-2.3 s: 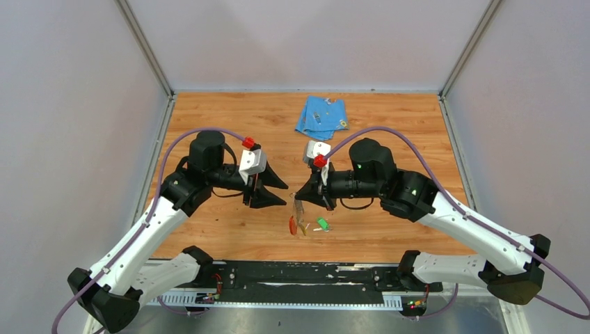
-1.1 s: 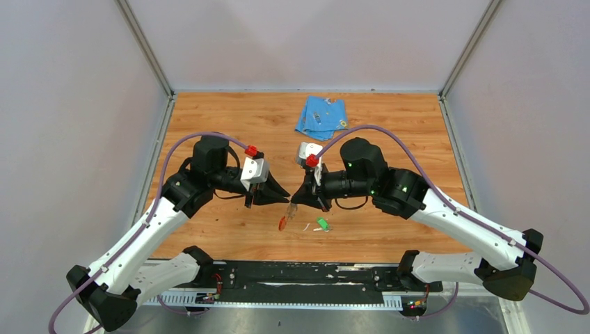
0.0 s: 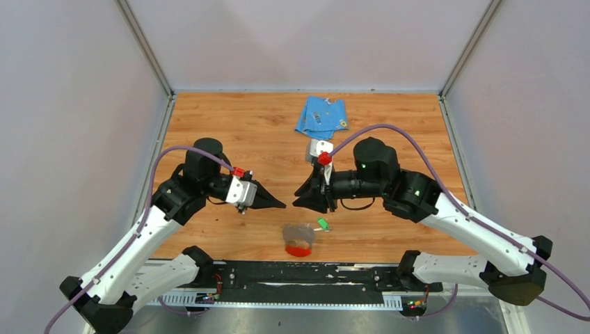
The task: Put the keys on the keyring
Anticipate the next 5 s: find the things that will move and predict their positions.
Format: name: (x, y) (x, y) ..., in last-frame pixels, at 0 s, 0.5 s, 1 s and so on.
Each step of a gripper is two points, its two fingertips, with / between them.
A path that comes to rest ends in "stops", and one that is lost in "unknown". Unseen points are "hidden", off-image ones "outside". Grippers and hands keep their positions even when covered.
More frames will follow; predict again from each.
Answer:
metal keyring with red handle: (298, 240) (311, 242) (319, 243) (319, 243) (319, 243) (315, 231) (305, 218) (295, 215) (301, 219) (295, 216) (291, 215)
key with yellow tag: (303, 242) (296, 236) (291, 233) (291, 233) (291, 233) (291, 226) (285, 222) (278, 229) (289, 238) (285, 237) (281, 235)
robot's left gripper: (286, 207)/(286, 207) (281, 207)/(279, 213) (279, 209)/(276, 217) (279, 209)/(276, 218) (279, 209)/(276, 217) (279, 209)/(276, 217) (285, 191)/(282, 209) (287, 188)/(285, 213) (286, 205)/(284, 218) (288, 194)/(285, 219) (290, 202)/(287, 218)
robot's right gripper: (292, 203)/(294, 195) (313, 217)/(322, 204) (342, 243)/(358, 240) (345, 240)/(352, 241) (345, 240)/(349, 241) (341, 229)/(341, 229) (312, 204)/(312, 204) (294, 203)/(294, 203) (297, 204)/(297, 204) (296, 202)/(296, 202) (290, 202)/(290, 202)

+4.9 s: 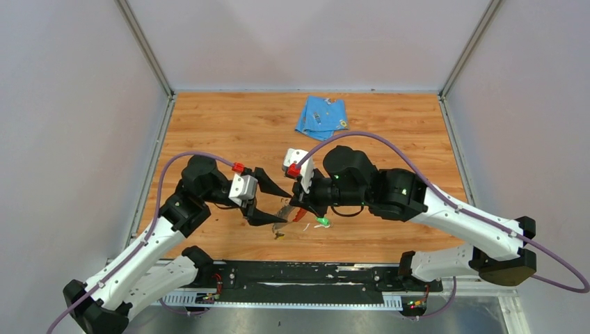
metal keyring with red handle: (289, 215) (295, 214) (293, 217) (291, 219) (294, 221) (295, 221) (289, 220) (289, 228) (289, 228) (287, 219) (286, 208)
key with yellow tag: (277, 235) (292, 233) (285, 237) (283, 235) (291, 240) (295, 239) (290, 241) (285, 251) (285, 262) (284, 250) (284, 235)
robot's left gripper: (291, 198)/(287, 220) (281, 196)/(281, 208) (286, 185)/(286, 205) (289, 204)/(288, 211) (290, 207)/(289, 210) (290, 208)/(290, 208) (287, 209)/(287, 209) (284, 215)/(284, 215) (285, 215)/(285, 215) (287, 205)/(287, 205) (286, 193)/(286, 193)
robot's right gripper: (290, 202)/(290, 202) (293, 199)/(293, 199) (293, 202)/(293, 202) (291, 205)/(291, 205) (291, 208)/(291, 208) (290, 209)/(290, 209) (305, 218)/(308, 199) (310, 220)/(312, 199) (302, 221)/(304, 198) (294, 215)/(296, 197) (294, 207)/(300, 188)

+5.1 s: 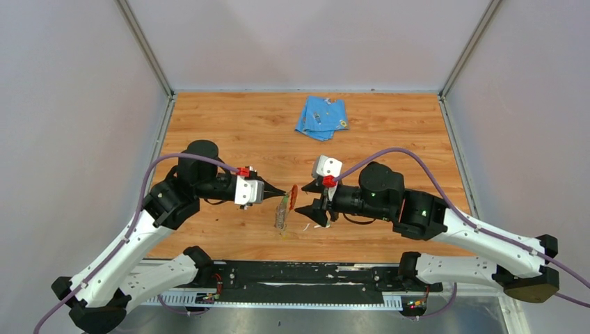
metal keyring with red handle: (286, 207) (284, 214) (282, 220) (280, 221) (278, 218) (283, 214) (287, 215) (297, 212) (294, 204) (290, 211) (288, 213)
key with yellow tag: (284, 232) (279, 234) (274, 236) (272, 239) (272, 243) (278, 229) (283, 239) (290, 238) (302, 221) (280, 240) (285, 242)
robot's left gripper: (286, 194)/(286, 194) (277, 200)/(277, 200) (276, 218)/(276, 218) (280, 200)/(280, 200) (281, 199)/(281, 199) (283, 198)/(283, 198) (289, 192)/(282, 212) (280, 189)/(276, 206) (286, 187)/(284, 200) (288, 188)/(288, 193) (289, 195)/(289, 196)
robot's right gripper: (295, 208)/(300, 189) (298, 196)/(304, 181) (300, 198)/(305, 183) (293, 201)/(295, 186) (284, 202)/(286, 190) (282, 198)/(282, 198) (286, 194)/(286, 194) (295, 194)/(295, 194) (292, 196)/(292, 196) stops

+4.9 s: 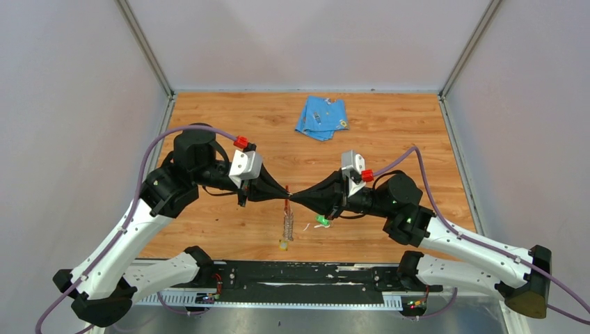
key with yellow tag: (284, 244) (290, 232) (289, 238) (277, 237) (294, 227) (301, 239) (300, 232) (299, 233) (298, 234) (289, 245) (285, 234)
robot's left gripper: (289, 195)/(289, 196) (287, 195)/(287, 195) (287, 195)/(287, 195) (287, 197)/(287, 197) (288, 190)/(285, 206) (286, 195)/(285, 210) (296, 192)/(295, 197) (292, 196)/(292, 205) (295, 201)/(295, 201) (289, 206)/(289, 206) (290, 207)/(290, 207)
robot's right gripper: (290, 196)/(290, 196) (293, 194)/(294, 187) (288, 201)/(289, 196) (286, 198)/(286, 198) (291, 197)/(291, 197) (296, 194)/(296, 194) (295, 193)/(295, 193) (295, 194)/(295, 194) (295, 194)/(295, 194) (297, 196)/(298, 182) (293, 206)/(293, 195)

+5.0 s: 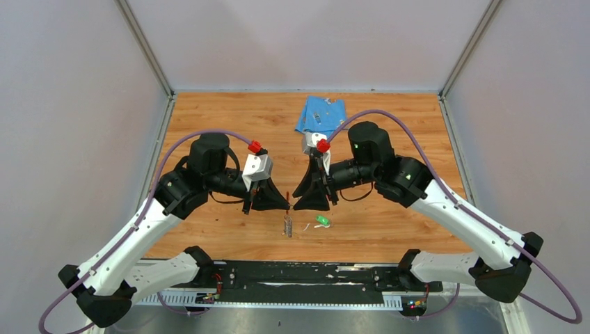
metal keyring with red handle: (288, 215) (288, 221) (289, 220) (298, 217) (302, 214) (298, 210) (295, 205) (295, 209) (293, 211) (290, 217) (288, 225)
key with yellow tag: (285, 232) (290, 242) (293, 243) (300, 245) (301, 242) (298, 232) (295, 222) (296, 230) (293, 232) (285, 239) (280, 247)
robot's left gripper: (290, 207)/(290, 207) (290, 207)/(290, 207) (290, 205)/(289, 208) (286, 196)/(284, 215) (295, 193)/(294, 204) (293, 204)/(293, 205) (294, 200)/(293, 203) (294, 201)/(294, 201) (287, 202)/(287, 202) (282, 203)/(282, 203) (280, 211)/(280, 211)
robot's right gripper: (293, 207)/(292, 196) (289, 208)/(288, 205) (290, 203)/(290, 203) (297, 198)/(297, 198) (297, 195)/(297, 195) (298, 196)/(298, 196) (297, 194)/(297, 194) (297, 196)/(297, 196) (305, 201)/(306, 191) (309, 201)/(310, 191) (312, 200)/(313, 191)

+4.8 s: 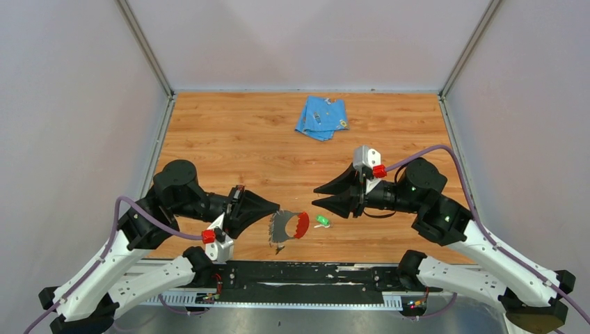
metal keyring with red handle: (288, 226) (289, 224) (293, 227) (292, 229) (297, 219) (292, 216) (291, 218) (292, 218) (300, 215) stops
key with yellow tag: (278, 249) (285, 244) (284, 257) (282, 261) (290, 246) (287, 243) (292, 243) (294, 241) (301, 236) (295, 234) (298, 238)
robot's left gripper: (280, 209)/(280, 209) (281, 215)/(281, 215) (285, 211)/(285, 211) (285, 213)/(285, 213) (293, 204)/(293, 204) (291, 203)/(291, 203) (291, 201)/(291, 201) (291, 199)/(291, 199) (288, 190)/(287, 209) (294, 194)/(293, 206) (296, 199)/(295, 206)
robot's right gripper: (312, 201)/(313, 191) (312, 201)/(314, 191) (312, 204)/(313, 194) (313, 205)/(314, 195) (313, 199)/(314, 185) (299, 203)/(300, 192) (293, 205)/(294, 196) (291, 200)/(291, 200) (300, 201)/(300, 201) stops

